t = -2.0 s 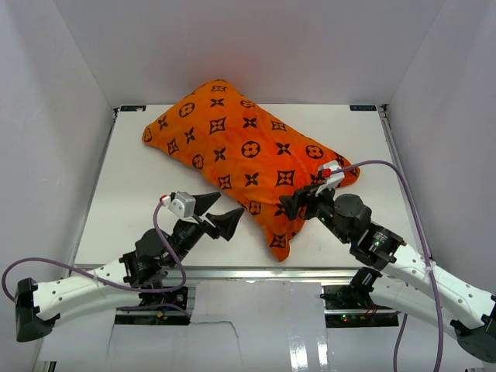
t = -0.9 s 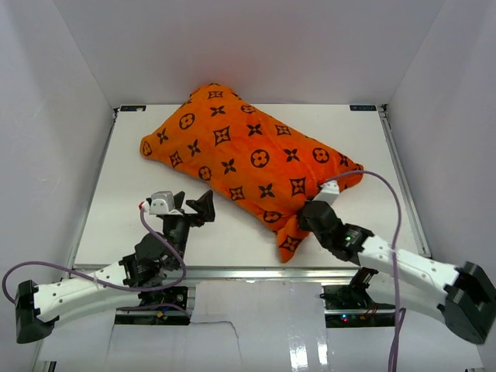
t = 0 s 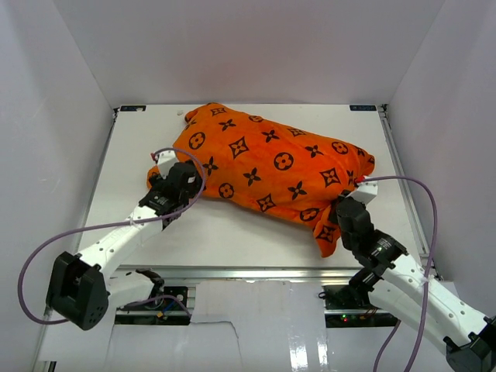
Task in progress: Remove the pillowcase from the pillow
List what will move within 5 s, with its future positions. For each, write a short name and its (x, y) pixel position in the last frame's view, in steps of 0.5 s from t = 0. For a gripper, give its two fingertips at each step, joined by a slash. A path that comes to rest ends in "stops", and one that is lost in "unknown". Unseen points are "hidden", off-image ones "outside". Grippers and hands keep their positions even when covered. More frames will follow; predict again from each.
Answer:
orange patterned pillowcase: (267, 165) (266, 164) (265, 163) (243, 176) (246, 178) (252, 210) (258, 184) (257, 164) (257, 151) (259, 137) (258, 139)
robot's left gripper: (172, 189)/(195, 179) (164, 182)/(180, 170) (185, 168)/(185, 168) (157, 125)/(157, 125) (162, 136)/(162, 136) (155, 172)/(155, 172) (182, 127)/(184, 124) (177, 132)/(194, 122) (155, 125)/(178, 116) (166, 164)/(185, 155) (158, 135)/(178, 126)
robot's right gripper: (335, 200)/(335, 201) (331, 200)/(332, 200) (325, 200)/(326, 200) (343, 162)/(344, 162) (339, 154)/(340, 154) (360, 179)/(361, 179) (332, 128)/(342, 131) (315, 113)/(339, 117) (284, 102)/(308, 98) (262, 172)/(281, 165) (267, 158)/(287, 150)

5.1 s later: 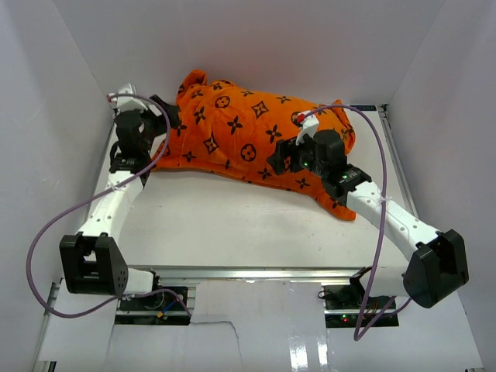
orange patterned pillowcase: (257, 139) (256, 143) (306, 162) (309, 163) (310, 165) (310, 168) (310, 168) (307, 170) (295, 178) stops
white pillow: hidden hidden hidden hidden (310, 165) (310, 167) (310, 167) (307, 169) (295, 177) stops
robot's left gripper: (154, 117)/(175, 108) (191, 143)/(191, 143) (243, 187)/(243, 187) (240, 189)/(240, 189) (231, 184)/(231, 184) (223, 170)/(244, 168) (242, 187)/(266, 188) (244, 186)/(244, 186) (224, 193)/(236, 192) (237, 189)/(237, 189) (233, 189)/(233, 189)
robot's right gripper: (267, 159)/(288, 150) (270, 156)/(291, 148) (240, 187)/(259, 174) (260, 195)/(263, 194) (291, 186)/(291, 186) (287, 191)/(287, 191) (283, 191)/(283, 191) (286, 189)/(286, 189) (284, 187)/(284, 187) stops

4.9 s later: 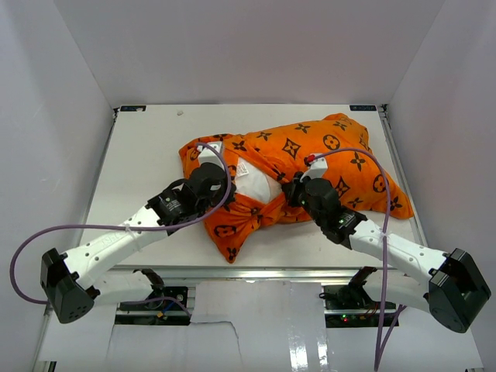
orange patterned pillowcase: (297, 177) (290, 174) (290, 174) (291, 173) (290, 171) (294, 169) (298, 168) (301, 170) (302, 170) (304, 170) (309, 169)
white pillow: (297, 176) (290, 172) (290, 172) (291, 172) (290, 170) (291, 167) (293, 165) (297, 169) (298, 170) (299, 170) (304, 169)
robot's left gripper: (234, 187)/(234, 187) (217, 212)/(217, 212) (218, 210)/(218, 210) (219, 203)/(219, 203) (209, 202)/(209, 202) (196, 198)/(196, 198) (204, 199)/(204, 199) (213, 199)/(213, 199) (205, 204)/(218, 199) (194, 175)/(212, 169) (216, 183)/(230, 183)
robot's right gripper: (283, 185)/(283, 185) (283, 185)/(283, 185) (268, 187)/(280, 179) (223, 203)/(235, 185) (223, 201)/(241, 186) (240, 173)/(240, 173) (265, 143)/(265, 143) (267, 172)/(269, 171) (230, 170)/(247, 152) (231, 193)/(247, 174) (249, 199)/(263, 185)

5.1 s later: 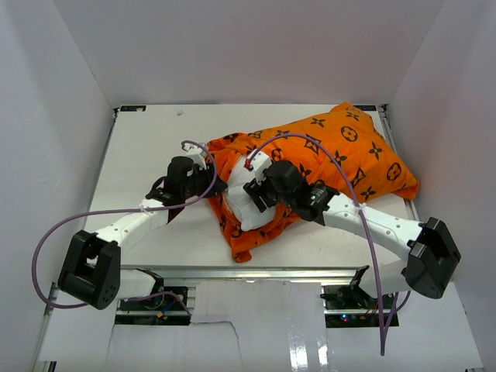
white pillow: (305, 168) (305, 166) (305, 166) (305, 165) (302, 165) (294, 166) (293, 167) (293, 164) (294, 164) (296, 164) (291, 167)
robot's left gripper: (219, 185)/(227, 185) (205, 182)/(205, 182) (208, 186)/(208, 186) (207, 188)/(207, 188) (201, 181)/(201, 181) (205, 170)/(205, 170) (187, 157)/(202, 149) (217, 181)/(225, 168) (231, 179)/(239, 162) (248, 169)/(248, 169) (235, 176)/(235, 175)
robot's right gripper: (252, 196)/(265, 183) (272, 178)/(277, 175) (227, 180)/(242, 160) (228, 203)/(240, 181) (239, 182)/(240, 180) (266, 183)/(267, 181) (252, 186)/(253, 185) (247, 177)/(248, 176) (244, 175)/(245, 174) (242, 180)/(243, 178) (245, 172)/(264, 156)

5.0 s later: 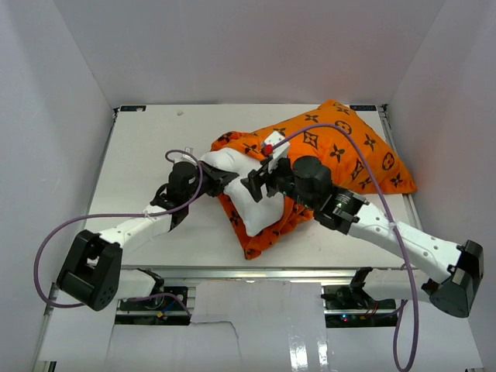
orange patterned pillowcase: (314, 164) (306, 163) (297, 160) (293, 158) (294, 154) (297, 154) (293, 154) (295, 154) (310, 157) (315, 157) (312, 161)
white pillow: (291, 167) (281, 165) (270, 160) (264, 158) (263, 154) (265, 156) (264, 155) (266, 167) (284, 194) (285, 198) (283, 198)
robot's left gripper: (236, 175)/(237, 175) (230, 172)/(230, 172) (217, 158)/(218, 158) (211, 151)/(211, 151) (210, 145)/(210, 145) (213, 149)/(214, 148) (212, 147)/(213, 146) (222, 164)/(223, 163) (252, 211)/(253, 211) (254, 214)/(254, 214) (250, 212)/(250, 212)
robot's right gripper: (241, 179)/(259, 163) (266, 166)/(275, 160) (291, 135)/(291, 135) (281, 138)/(292, 135) (261, 202)/(274, 187) (250, 208)/(259, 202) (293, 190)/(293, 190) (291, 177)/(304, 175) (261, 129)/(280, 113) (244, 179)/(252, 160) (237, 170)/(240, 166)

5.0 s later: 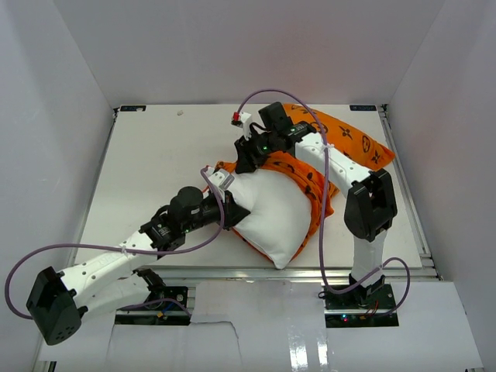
orange patterned pillowcase: (312, 161) (311, 163) (310, 175) (313, 178) (312, 177) (315, 174) (318, 172) (317, 167) (306, 158) (301, 156) (310, 152)
white pillow: (283, 198) (282, 198) (268, 193) (255, 188) (251, 179) (251, 175) (253, 173) (253, 166) (245, 154) (246, 162) (257, 183)
robot's left gripper: (250, 212)/(250, 213) (251, 214)/(252, 215) (232, 193)/(233, 194) (204, 182)/(205, 182) (200, 167)/(200, 167) (204, 164)/(204, 164) (204, 162)/(204, 162) (206, 156)/(206, 156) (187, 132)/(188, 132) (191, 145)/(191, 144) (218, 192)/(219, 192)
robot's right gripper: (236, 171)/(241, 165) (243, 164)/(243, 164) (265, 137)/(265, 137) (287, 128)/(287, 128) (263, 133)/(280, 127) (264, 198)/(279, 188) (277, 206)/(290, 200) (286, 204)/(286, 204) (328, 174)/(328, 174) (321, 173)/(327, 173) (291, 124)/(310, 116)

